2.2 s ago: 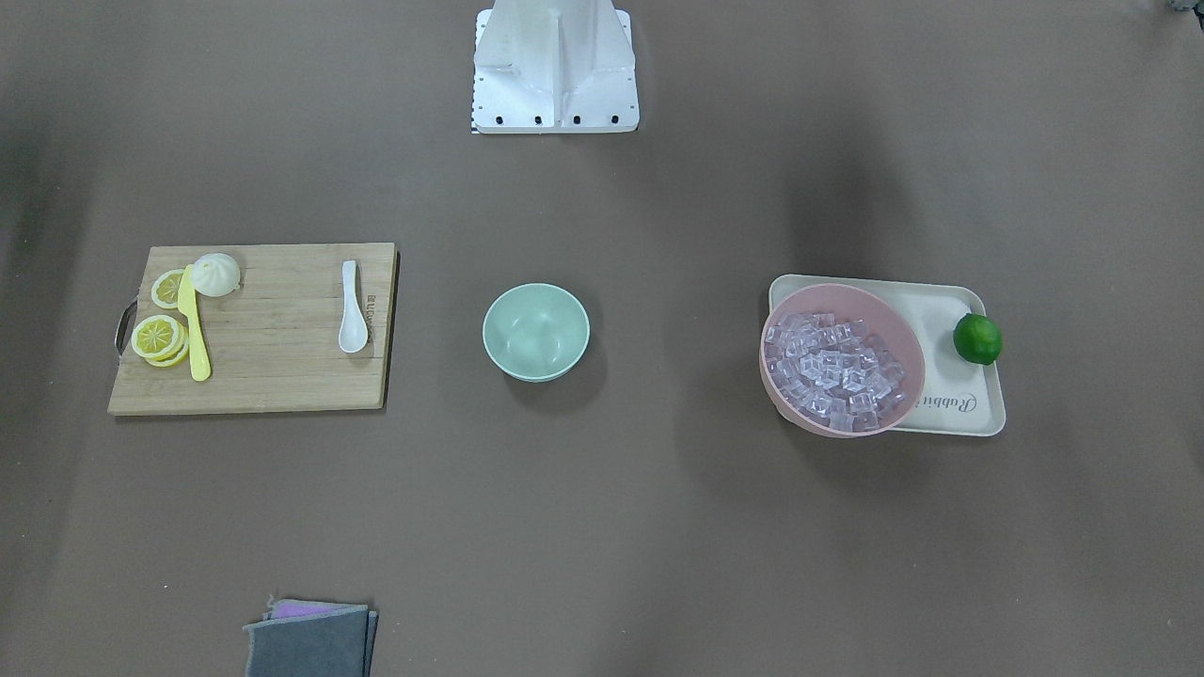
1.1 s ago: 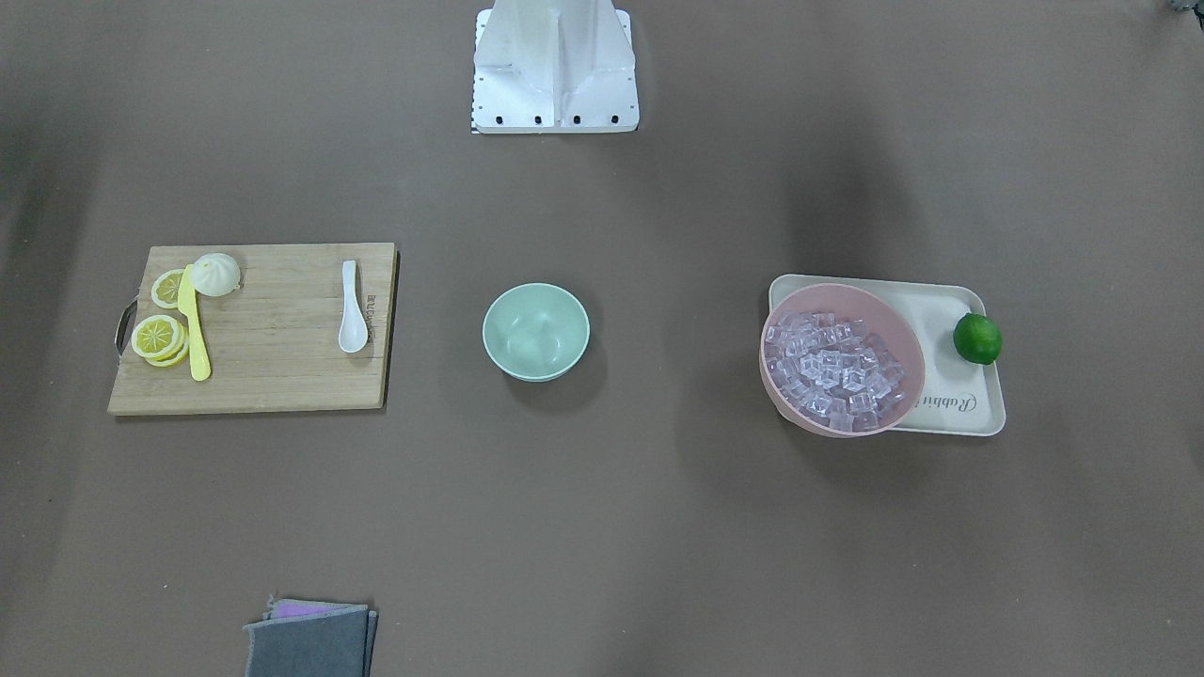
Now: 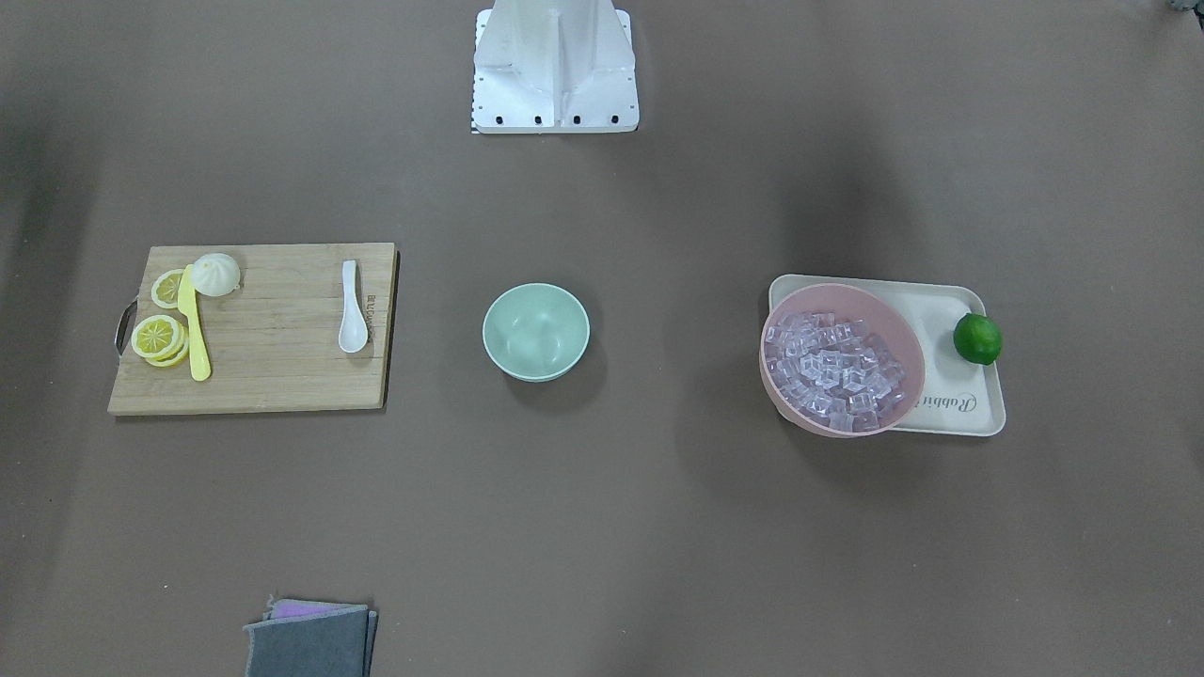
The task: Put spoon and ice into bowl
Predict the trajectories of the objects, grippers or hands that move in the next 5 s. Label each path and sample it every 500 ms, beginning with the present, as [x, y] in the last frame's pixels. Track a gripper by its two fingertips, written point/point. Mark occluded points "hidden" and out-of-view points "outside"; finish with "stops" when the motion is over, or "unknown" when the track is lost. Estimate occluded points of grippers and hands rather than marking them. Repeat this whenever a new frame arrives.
robot's left gripper: outside outside outside outside outside outside outside outside/[1148, 287] [1119, 353]/[1029, 316] [956, 348]/[872, 327] [864, 362]/[789, 342]
robot's right gripper: outside outside outside outside outside outside outside outside outside outside [5, 260]/outside

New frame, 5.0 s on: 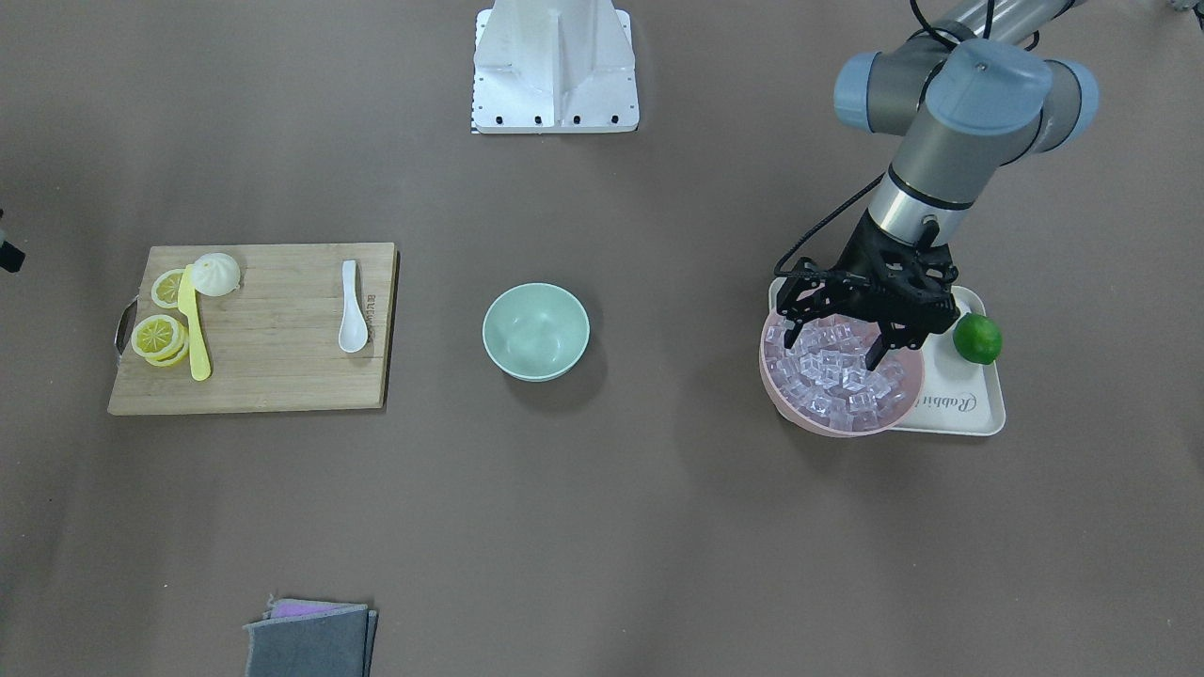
clear ice cube: [818, 401] [818, 401] [818, 401] [818, 401] [818, 401] [821, 398] [823, 390] [708, 372] [605, 354] [575, 345] [545, 336]
robot's left gripper: [864, 363]/[789, 343] [864, 394]/[798, 377] [857, 400]/[810, 389] [851, 402]/[804, 391] [837, 399]/[795, 388] [814, 384]/[796, 379] [833, 391]/[815, 386] [755, 387]/[736, 381] [606, 349]/[588, 343] [549, 344]/[532, 338] [529, 330]/[512, 325]
robot's right gripper: [8, 261]/outside [87, 277]/[12, 290] [117, 280]/[42, 294] [166, 272]/[90, 291] [183, 272]/[108, 291] [189, 270]/[114, 289] [255, 273]/[180, 290] [337, 273]/[267, 283] [361, 277]/[296, 284] [368, 288]/[315, 293] [382, 301]/[336, 306]

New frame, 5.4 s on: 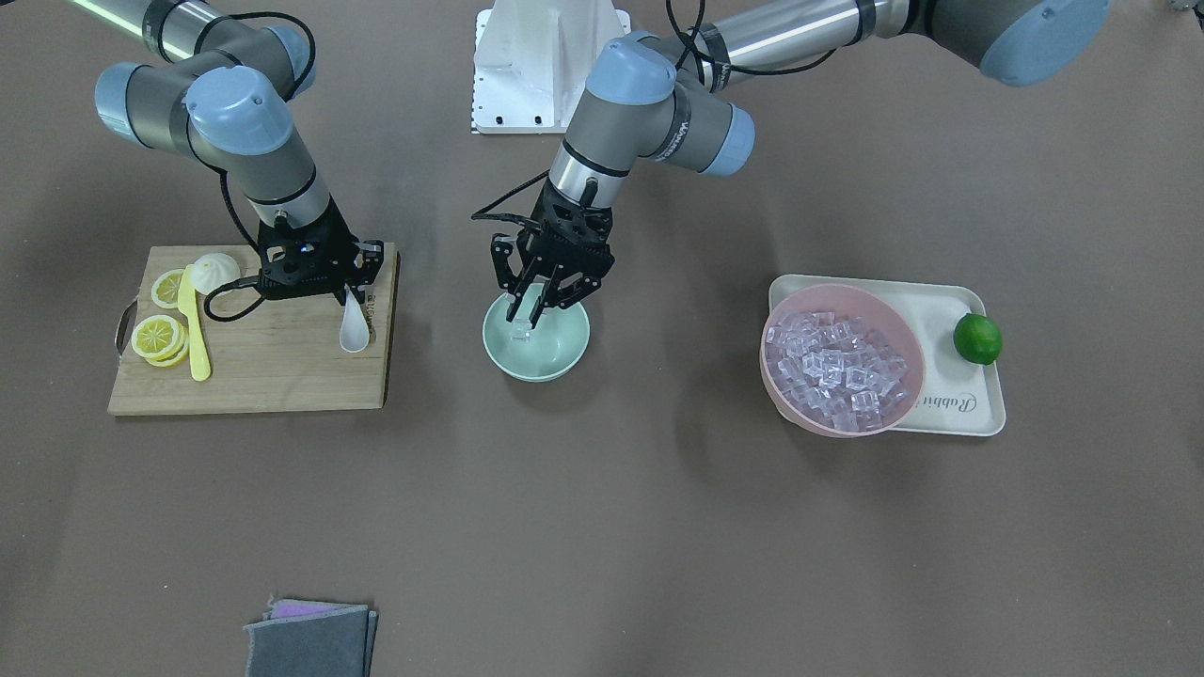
white ceramic spoon: [352, 310] [355, 316] [381, 322] [429, 324] [486, 321] [516, 318] [535, 316] stops
clear ice cube: [519, 329] [524, 333] [545, 340] [555, 344] stops
robot's left gripper: [525, 326]/[508, 321] [529, 329]/[512, 324] [580, 323]/[522, 301] [821, 351]/[745, 319] [1061, 385]/[970, 353] [1133, 399]/[1039, 367] [1145, 401]/[1051, 370] [1178, 405]/[1083, 378] outside/[1181, 369] outside outside
robot's right gripper: [369, 306]/[351, 308] [368, 312]/[355, 313] [382, 318]/[369, 320] [456, 323]/[442, 324] [528, 296]/[515, 297] [550, 290]/[537, 291] [560, 301]/[513, 306] [449, 330]/[364, 348] [158, 328]/[56, 355] outside outside

